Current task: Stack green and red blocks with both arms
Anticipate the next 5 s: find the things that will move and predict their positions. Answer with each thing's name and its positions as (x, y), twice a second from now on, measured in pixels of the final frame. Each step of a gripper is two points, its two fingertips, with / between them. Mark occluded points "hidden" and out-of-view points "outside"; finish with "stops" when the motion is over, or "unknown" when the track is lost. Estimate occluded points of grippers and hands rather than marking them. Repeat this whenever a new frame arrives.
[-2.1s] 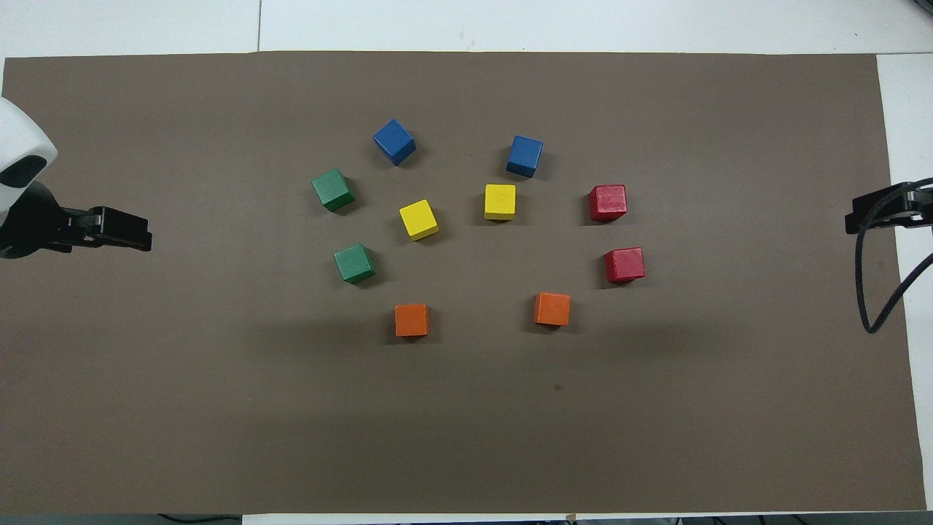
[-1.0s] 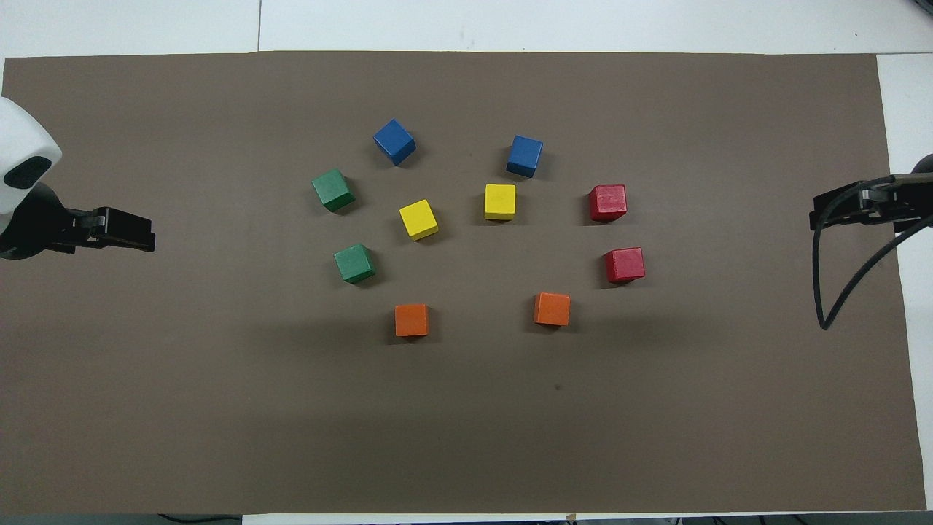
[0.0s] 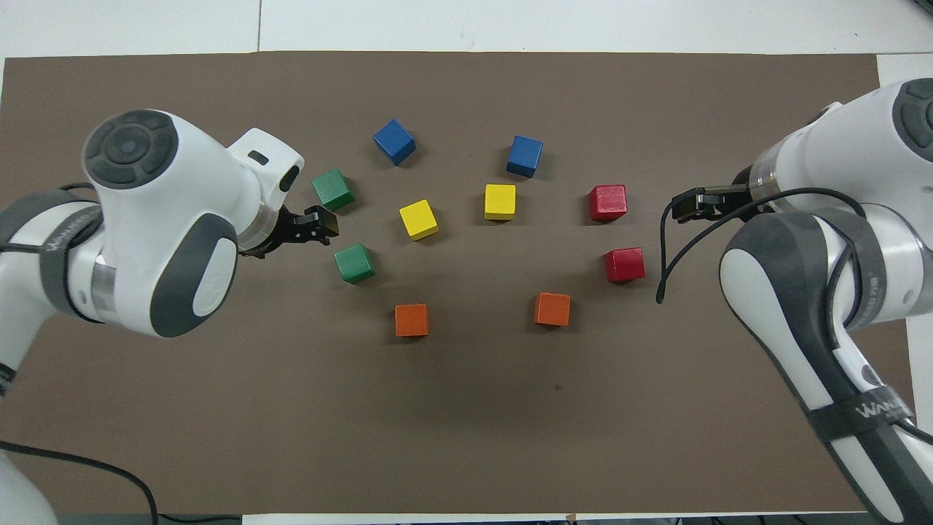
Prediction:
green block: (353, 262) (353, 262) (353, 262) (353, 262) (352, 264) (351, 265) (227, 227) (164, 225) (177, 222) (186, 228) (190, 236)
red block: (625, 264) (625, 264) (625, 264) (625, 264) (625, 264) (625, 264) (625, 264) (625, 264) (637, 251) (705, 224) (748, 214)
robot's left gripper: (334, 238)/(276, 252) (359, 240)/(308, 261) (379, 243)/(333, 266) (375, 246)/(327, 265) (374, 249)/(329, 268) (358, 252)/(331, 264) (246, 220)/(214, 228) (181, 219)/(149, 224) (195, 217)/(165, 221) (201, 220)/(171, 224) (206, 229)/(176, 234)
robot's right gripper: (743, 214)/(680, 213) (699, 213)/(640, 212) (672, 221)/(617, 222) (662, 239)/(609, 240) (652, 244)/(600, 245) (651, 256)/(599, 257) (654, 267)/(603, 268) (652, 271)/(607, 272) (648, 265)/(618, 265) (730, 223)/(699, 223) (768, 223)/(737, 224)

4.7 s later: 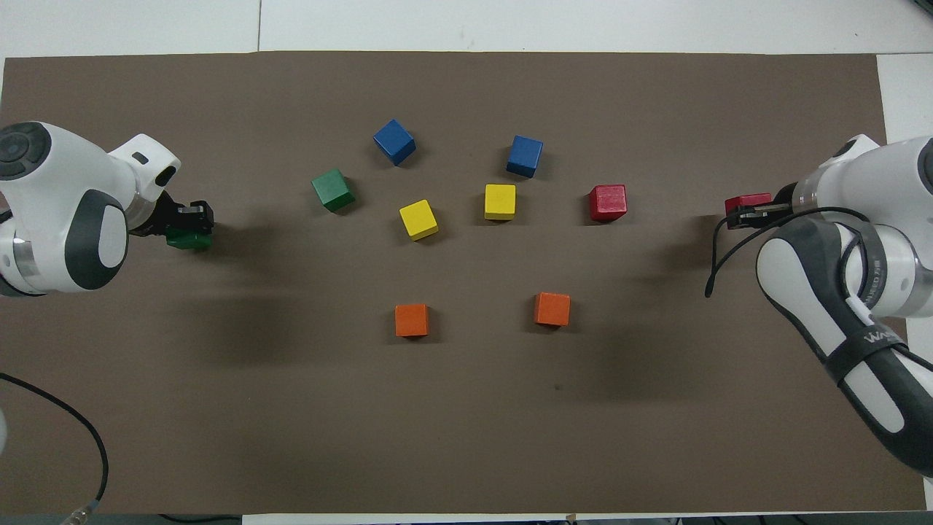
green block: (332, 190) (332, 190) (332, 190) (332, 190) (332, 190) (332, 190) (332, 190) (332, 190) (333, 191) (334, 193) (309, 192)
red block: (749, 211) (748, 216) (743, 219) (740, 221) stops
robot's left gripper: (204, 226)/(174, 230) (206, 231)/(176, 235) (208, 234)/(178, 238) (215, 229)/(166, 235) (220, 184)/(169, 197) (321, 174)/(273, 195) (335, 165)/(289, 188) (346, 164)/(300, 185) (351, 172)/(307, 193) (351, 178)/(311, 198) (337, 191)/(310, 203)
robot's right gripper: (764, 220)/(732, 221) (765, 224)/(734, 226) (761, 228)/(731, 229) (759, 227)/(729, 229) (757, 229)/(727, 230) (756, 229)/(726, 231) (755, 230)/(726, 231) (754, 230)/(725, 232) (771, 225)/(720, 227) (776, 192)/(722, 197) (730, 180)/(674, 188)

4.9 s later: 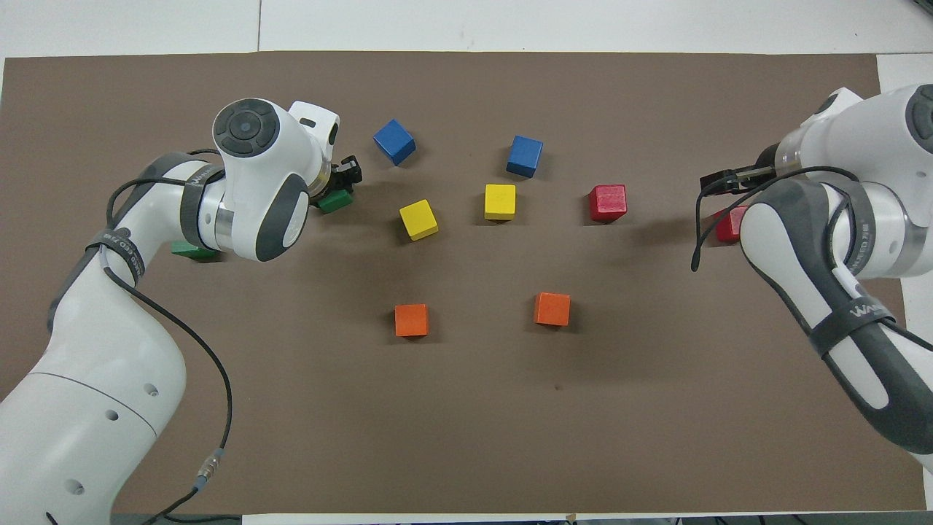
green block: (331, 193) (240, 190) (173, 196) (164, 215) (170, 227) stops
red block: (608, 203) (608, 203) (608, 203) (608, 203) (608, 203) (608, 203) hidden hidden (730, 169) (764, 201) (770, 216)
robot's left gripper: (342, 190)/(316, 202) (286, 182)/(255, 191) (181, 200)/(146, 202) (184, 218)/(151, 220) (189, 227)/(158, 228) (186, 231)/(155, 232) (190, 230)/(160, 231) (191, 230)/(160, 230) (196, 234)/(159, 234) (199, 235)/(147, 236) (175, 219)/(118, 220)
robot's right gripper: (746, 179)/(691, 188) (693, 171)/(635, 176) (658, 170)/(602, 174) (649, 169)/(595, 172) (640, 180)/(588, 183) (636, 186)/(586, 189) (631, 191)/(585, 193) (621, 194)/(593, 195) (705, 165)/(673, 166) (804, 187)/(771, 189) (781, 212)/(749, 216)

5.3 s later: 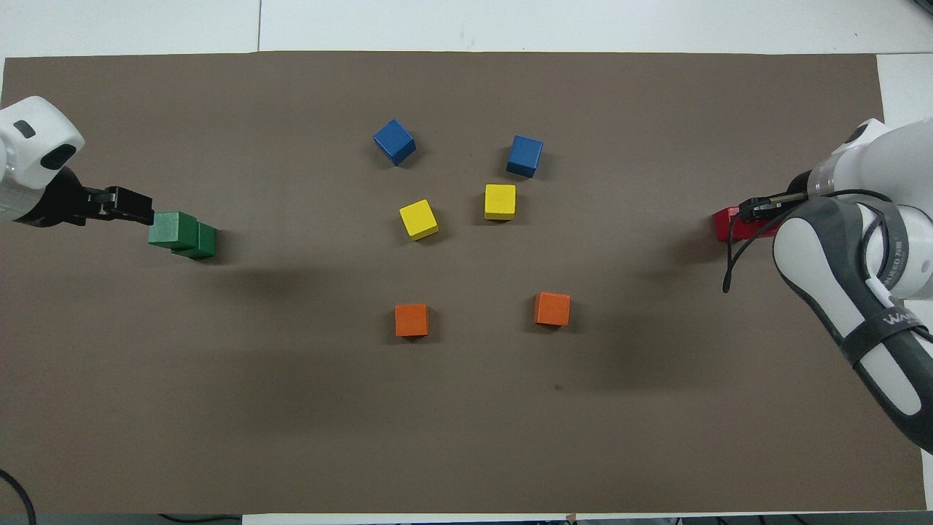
robot's left gripper: (144, 216)/(80, 217) (118, 238)/(47, 240) (135, 243)/(64, 242) (147, 243)/(76, 242) (146, 246)/(75, 245) (135, 245)/(64, 246) (121, 237)/(45, 237) (115, 238)/(38, 238) stops
robot's right gripper: (778, 211)/(747, 215) (773, 210)/(742, 213) (767, 208)/(736, 212) (767, 208)/(736, 212) (766, 209)/(736, 213) (767, 209)/(736, 213) (768, 209)/(737, 213) (767, 209)/(736, 213) (767, 209)/(736, 213) (781, 207)/(728, 213) (806, 175)/(747, 182)

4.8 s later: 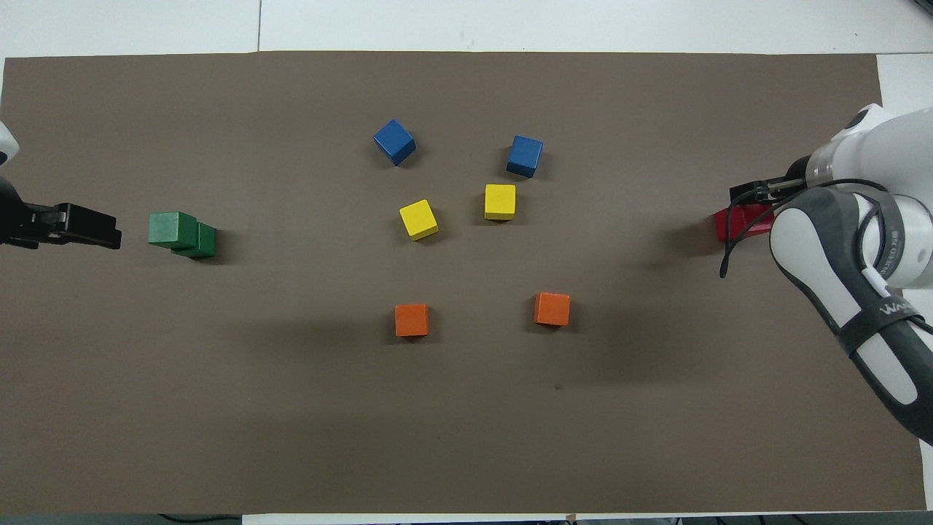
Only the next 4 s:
robot's right gripper: (791, 193)/(736, 199) (842, 170)/(775, 179) (908, 201)/(828, 213) (895, 209)/(815, 221) (912, 220)/(832, 229) (907, 234)/(828, 242) (905, 237)/(826, 244) (905, 242)/(825, 248) (902, 246)/(822, 248)

